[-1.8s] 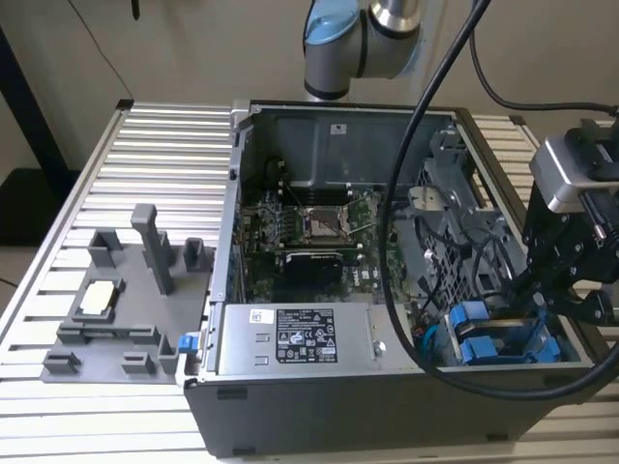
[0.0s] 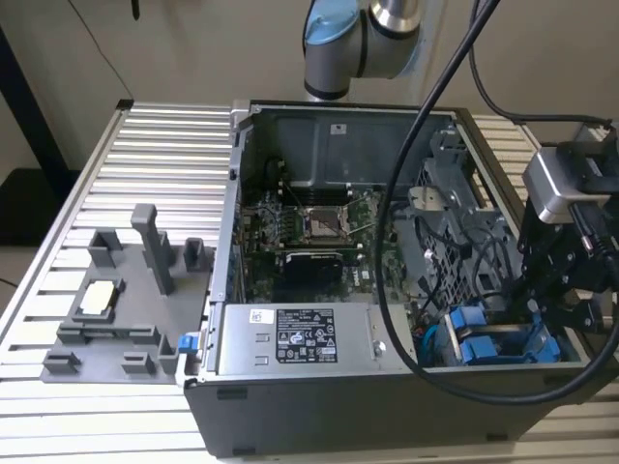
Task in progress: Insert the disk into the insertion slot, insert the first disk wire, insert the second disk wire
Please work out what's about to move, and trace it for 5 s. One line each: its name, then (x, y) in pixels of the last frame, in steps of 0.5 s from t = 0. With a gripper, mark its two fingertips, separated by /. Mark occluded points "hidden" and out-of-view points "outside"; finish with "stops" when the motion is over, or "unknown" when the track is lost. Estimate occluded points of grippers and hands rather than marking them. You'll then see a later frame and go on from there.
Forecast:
gripper: (495, 293)/(497, 300) (494, 295)/(496, 302) (493, 295)/(495, 303) (493, 297)/(495, 304) (493, 296)/(495, 303) (493, 295)/(496, 304) (497, 287)/(501, 301) (498, 285)/(502, 298) (502, 278)/(506, 292) (507, 269)/(511, 282) (503, 263)/(508, 277)

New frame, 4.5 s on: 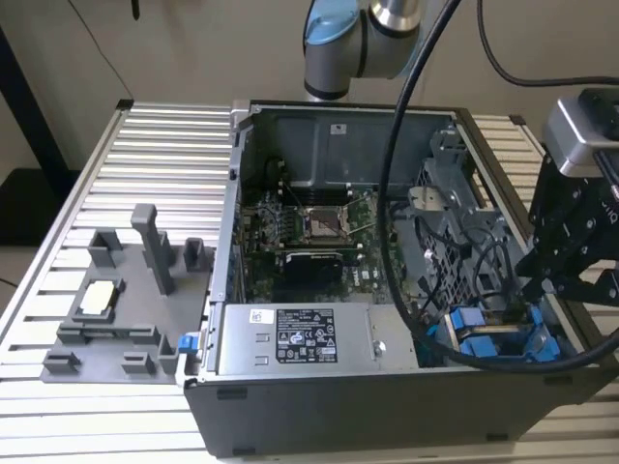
gripper: (507, 269)/(511, 282) (503, 263)/(508, 277) (489, 260)/(493, 274) (476, 255)/(479, 269) (467, 243)/(470, 256) (465, 239)/(468, 252) (461, 238)/(465, 251) (459, 239)/(462, 252) (449, 241)/(453, 253) (446, 241)/(450, 254) (442, 242)/(445, 254)

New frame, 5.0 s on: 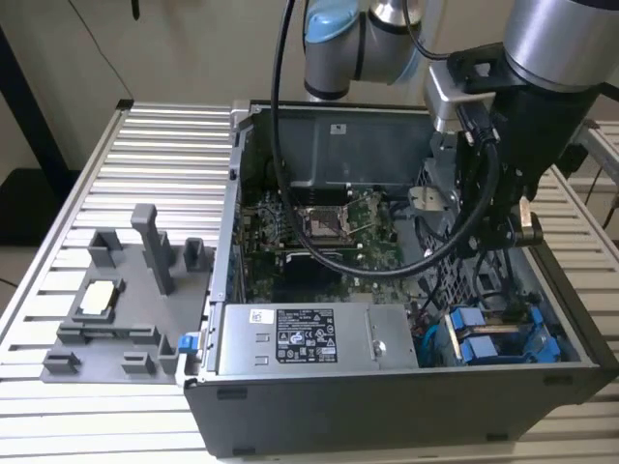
black disk wire with connector: (438, 238) (438, 238) (438, 238) (438, 238) (438, 238) (438, 238) (439, 238) (440, 238) (443, 240) (447, 242) (451, 245)
gripper: (442, 242)/(445, 254) (438, 246)/(442, 258) (434, 246)/(438, 257) (434, 245)/(438, 256) (434, 245)/(439, 256) (437, 245)/(441, 257) (438, 247)/(442, 258) (439, 251)/(441, 256) (440, 253)/(442, 257) (446, 261)/(448, 265) (453, 269)/(455, 273)

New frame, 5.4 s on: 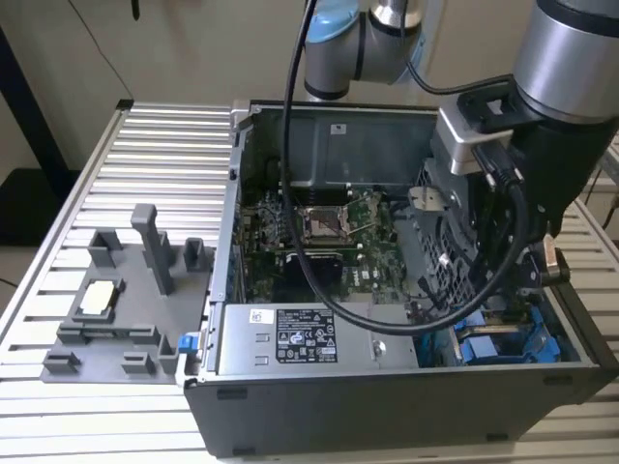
black disk wire with connector: (455, 247) (461, 251) (463, 253) (465, 254) (466, 255) stops
gripper: (459, 276)/(461, 280) (466, 283)/(468, 287) (466, 282)/(468, 286) (471, 283)/(473, 287) (476, 285)/(478, 289) (475, 289)/(477, 293) (474, 291)/(476, 295) stops

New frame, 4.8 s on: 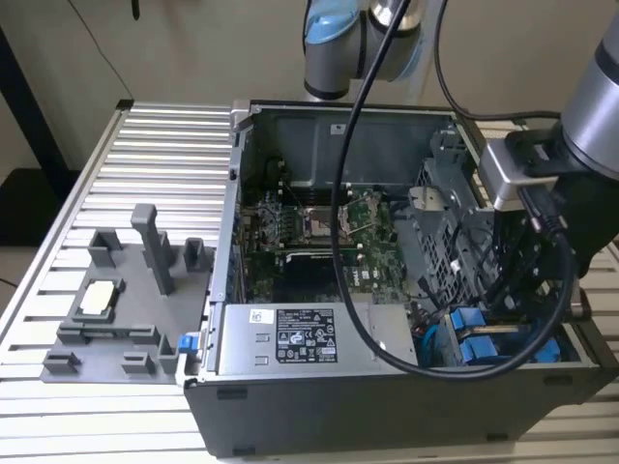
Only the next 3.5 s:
gripper: (475, 294)/(477, 298) (474, 296)/(475, 300) (472, 299)/(473, 303) (471, 299)/(473, 304) (472, 293)/(475, 303) (476, 286)/(479, 296) (484, 275)/(487, 285) (488, 270)/(491, 280)

